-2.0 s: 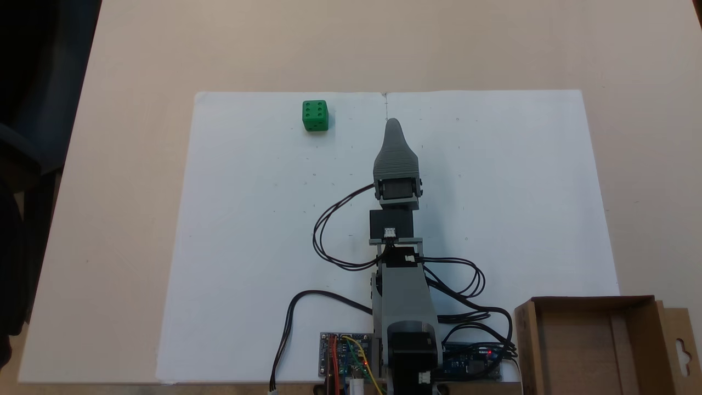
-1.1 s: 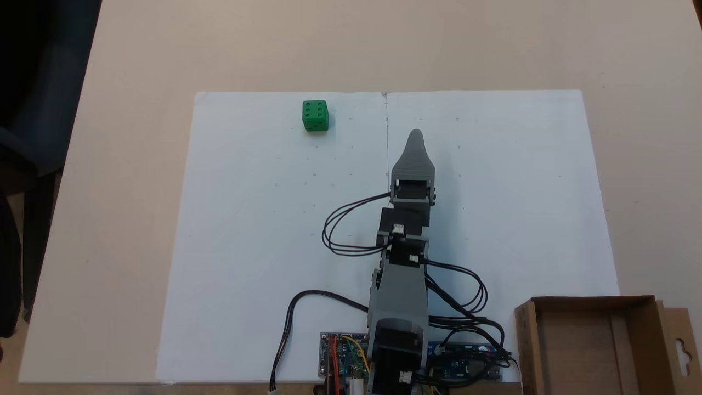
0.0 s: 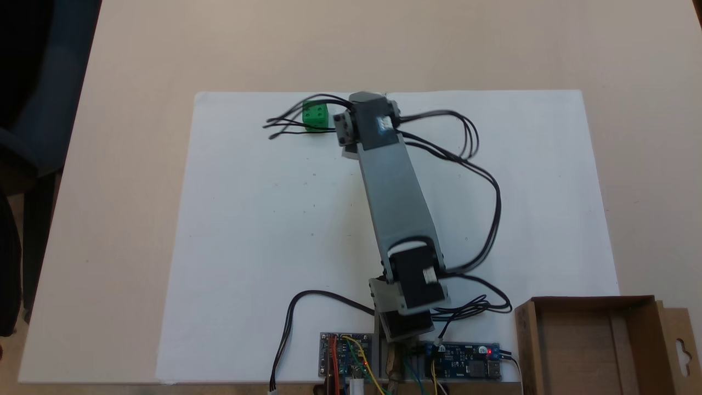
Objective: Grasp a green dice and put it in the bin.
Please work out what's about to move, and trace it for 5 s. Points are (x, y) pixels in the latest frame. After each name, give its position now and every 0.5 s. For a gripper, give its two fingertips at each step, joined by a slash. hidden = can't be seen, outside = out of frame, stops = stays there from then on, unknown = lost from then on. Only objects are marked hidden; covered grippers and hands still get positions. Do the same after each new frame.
gripper: (328, 56)/(349, 91) (287, 81)/(316, 106) (276, 61)/(305, 86) (275, 67)/(303, 90) (271, 56)/(298, 79) (272, 61)/(299, 83) (275, 69)/(301, 91) (277, 75)/(300, 93) (301, 71)/(314, 84) (451, 16)/(456, 38) (641, 101)/(623, 122)

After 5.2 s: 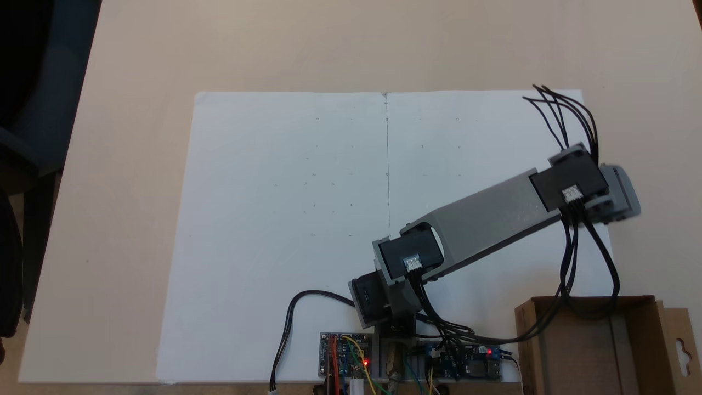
gripper: (688, 159)/(662, 176) outside/(679, 305) (694, 370)/(651, 350) outside/(672, 351) outside outside/(492, 31) (405, 74)/(404, 108) (407, 123)/(405, 149) (406, 128)/(404, 136) (410, 148)/(408, 136) (410, 148)/(408, 136)

